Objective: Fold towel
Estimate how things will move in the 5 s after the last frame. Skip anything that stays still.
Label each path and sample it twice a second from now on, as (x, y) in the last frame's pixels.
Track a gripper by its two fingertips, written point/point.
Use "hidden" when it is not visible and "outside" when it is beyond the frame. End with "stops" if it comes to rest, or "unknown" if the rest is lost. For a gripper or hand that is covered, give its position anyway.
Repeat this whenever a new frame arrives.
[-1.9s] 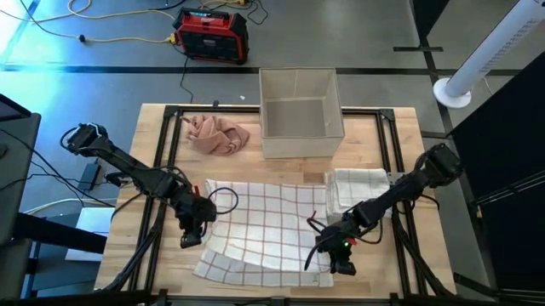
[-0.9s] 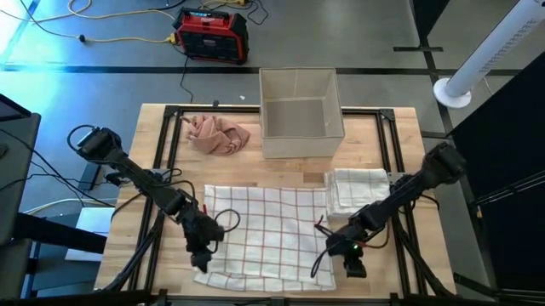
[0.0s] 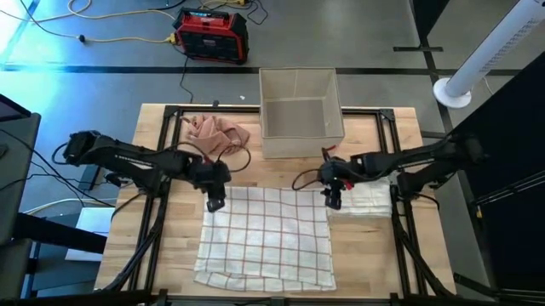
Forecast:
white checkered towel: (266, 238) (266, 238) (266, 238) (265, 234) (261, 220) (265, 212) (267, 217) (269, 223) stops
robot's left gripper: (224, 192)/(225, 197) (218, 183)/(218, 192) (215, 187)/(216, 196) (212, 190)/(213, 196) (206, 170)/(206, 170) (207, 185)/(207, 186) (208, 214)/(208, 214) (208, 236)/(209, 242) (214, 246)/(216, 252) (213, 212)/(213, 213) (204, 225)/(204, 225)
robot's right gripper: (321, 194)/(322, 185) (317, 197)/(318, 187) (317, 197)/(318, 187) (318, 193)/(319, 190) (320, 170)/(320, 170) (328, 199)/(328, 199) (320, 220)/(320, 220) (327, 239)/(326, 232) (331, 242)/(330, 233) (311, 216)/(311, 216) (319, 240)/(319, 240)

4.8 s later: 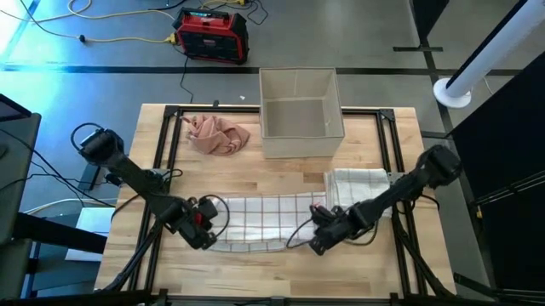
white checkered towel: (267, 223) (267, 224) (270, 224) (273, 224) (277, 224) (268, 225) (261, 225) (260, 224) (259, 222) (258, 220) (259, 216)
robot's left gripper: (212, 226)/(212, 226) (202, 227)/(202, 227) (201, 226)/(201, 226) (200, 228)/(200, 228) (192, 228)/(192, 228) (211, 220)/(211, 220) (224, 212)/(224, 212) (223, 212)/(223, 212) (229, 207)/(229, 207) (238, 210)/(238, 210) (252, 184)/(252, 185)
robot's right gripper: (315, 233)/(315, 233) (325, 237)/(325, 237) (320, 225)/(326, 223) (310, 221)/(321, 217) (329, 213)/(330, 213) (297, 215)/(297, 215) (255, 220)/(255, 220) (246, 221)/(251, 221) (261, 224)/(263, 222) (280, 221)/(280, 221) (312, 196)/(312, 196)

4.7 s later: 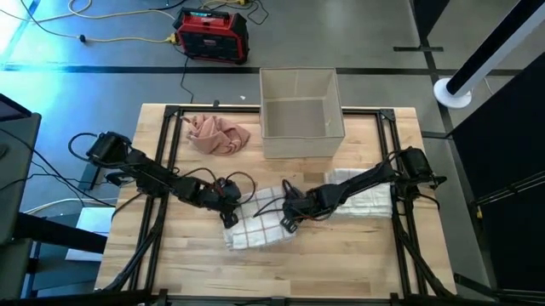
white checkered towel: (258, 218) (259, 214) (266, 207) (281, 195) (288, 189) (289, 187) stops
pink towel: (216, 135) (216, 135) (216, 135) (216, 135) (216, 135) (216, 135) (216, 135) (216, 135) (216, 135) (220, 148) (226, 167)
robot's left gripper: (239, 205)/(239, 205) (256, 177)/(256, 177) (217, 193)/(217, 193) (205, 202)/(205, 202) (204, 202)/(204, 202) (207, 201)/(207, 201) (209, 142)/(209, 142) (205, 134)/(209, 136) (201, 126)/(210, 131) (216, 131)/(217, 132) (212, 159)/(212, 159)
robot's right gripper: (292, 214)/(292, 214) (304, 194)/(304, 194) (280, 205)/(280, 205) (305, 190)/(305, 190) (310, 183)/(310, 183) (311, 174)/(311, 174) (326, 182)/(326, 182) (326, 178)/(326, 178) (324, 167)/(324, 167) stops

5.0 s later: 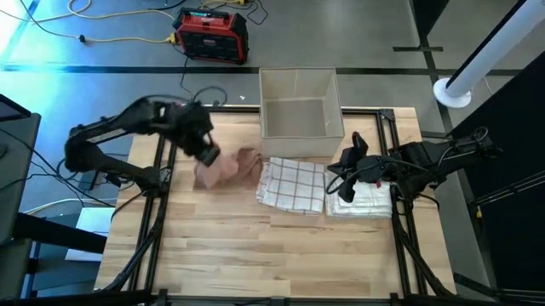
pink towel: (226, 167) (240, 208) (256, 226) (275, 208) (279, 204) (279, 204) (277, 203) (263, 182) (253, 166) stops
robot's left gripper: (212, 159)/(212, 159) (224, 225)/(224, 226) (262, 191)/(264, 194) (223, 174)/(227, 185) (233, 205)/(229, 216) (250, 212)/(245, 222) (245, 215)/(245, 216) (244, 130)/(244, 130) (227, 123)/(227, 123) (251, 128)/(251, 128) (254, 131)/(254, 131)
robot's right gripper: (328, 168)/(328, 168) (328, 166)/(328, 166) (329, 159)/(329, 159) (317, 184)/(317, 184) (310, 200)/(310, 200) (310, 200)/(310, 200) (310, 199)/(310, 199) (311, 190)/(311, 190) (298, 194)/(298, 194) (266, 188)/(269, 182) (246, 188)/(255, 177)

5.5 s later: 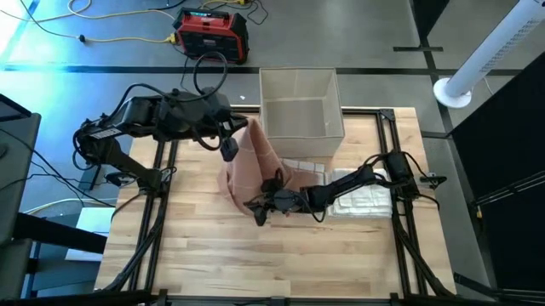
pink towel: (258, 172) (258, 170) (260, 173) (266, 174) (270, 141) (266, 139) (277, 194) (288, 231) (278, 221) (279, 217) (279, 223)
robot's left gripper: (250, 119)/(250, 119) (245, 116)/(245, 116) (233, 120)/(233, 120) (198, 132)/(198, 132) (171, 72)/(171, 72) (172, 68)/(172, 68) (127, 191)/(127, 191) (162, 163)/(162, 163) (206, 137)/(206, 137) (217, 140)/(217, 140) (214, 162)/(214, 162)
robot's right gripper: (244, 203)/(250, 194) (248, 214)/(252, 207) (255, 217)/(255, 217) (294, 209)/(294, 209) (360, 103)/(360, 103) (368, 111)/(368, 111) (403, 248)/(403, 248) (385, 196)/(385, 196) (342, 162)/(342, 162) (337, 160)/(337, 160) (347, 177)/(347, 177)

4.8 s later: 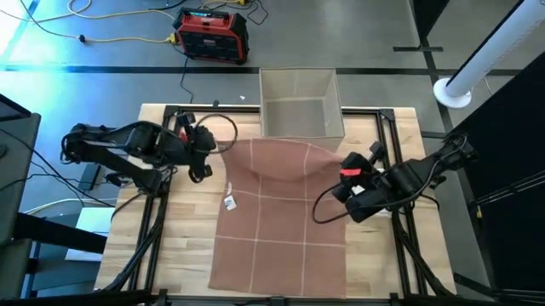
pink towel: (279, 218) (279, 235) (279, 244) (280, 247) (280, 248) (280, 248) (280, 248) (280, 248) (280, 248) (278, 241) (274, 228)
robot's left gripper: (214, 143)/(214, 143) (217, 208)/(217, 208) (212, 253)/(212, 253) (209, 267)/(208, 269) (199, 269)/(198, 277) (220, 244)/(220, 248) (225, 204)/(225, 210) (224, 199)/(223, 208) (224, 194)/(223, 203) (226, 190)/(225, 199) (216, 192)/(216, 193)
robot's right gripper: (341, 162)/(341, 162) (344, 232)/(344, 232) (343, 276)/(343, 276) (344, 287)/(344, 287) (364, 303)/(363, 292) (341, 256)/(341, 255) (344, 209)/(345, 202) (341, 211)/(341, 201) (337, 207)/(337, 207) (331, 206)/(331, 206) (331, 208)/(331, 208)

